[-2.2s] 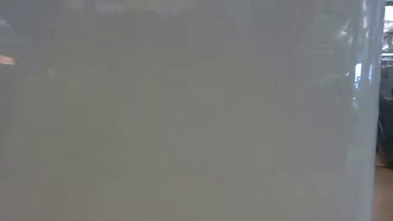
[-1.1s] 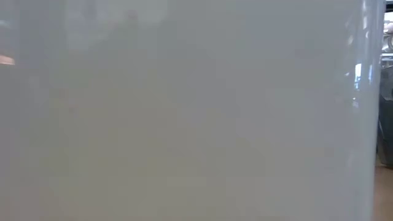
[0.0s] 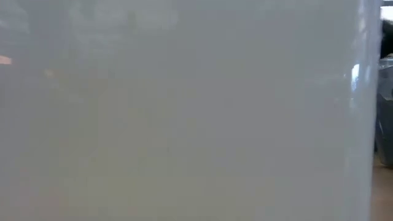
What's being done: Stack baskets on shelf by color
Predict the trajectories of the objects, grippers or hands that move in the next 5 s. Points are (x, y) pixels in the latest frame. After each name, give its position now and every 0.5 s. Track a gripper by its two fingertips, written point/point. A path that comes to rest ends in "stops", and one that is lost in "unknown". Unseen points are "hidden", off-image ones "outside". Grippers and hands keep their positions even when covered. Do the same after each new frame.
white plastic basket: (185, 107) (187, 102) (177, 88) (167, 74) (157, 75) (154, 82) (151, 102) stops
left gripper: outside outside outside outside (99, 20)/(102, 17) (98, 39)/(101, 36) (99, 39)/(102, 36) (94, 59)/(97, 56) (121, 65)/(124, 60) (137, 56)/(141, 51) (138, 58)/(142, 54)
right gripper: outside outside outside outside (162, 70)/(165, 69) (166, 74)/(168, 73) (165, 73)/(168, 72) (189, 45)/(189, 44) (238, 100)/(224, 98) (232, 117)/(210, 117) (232, 123)/(212, 122)

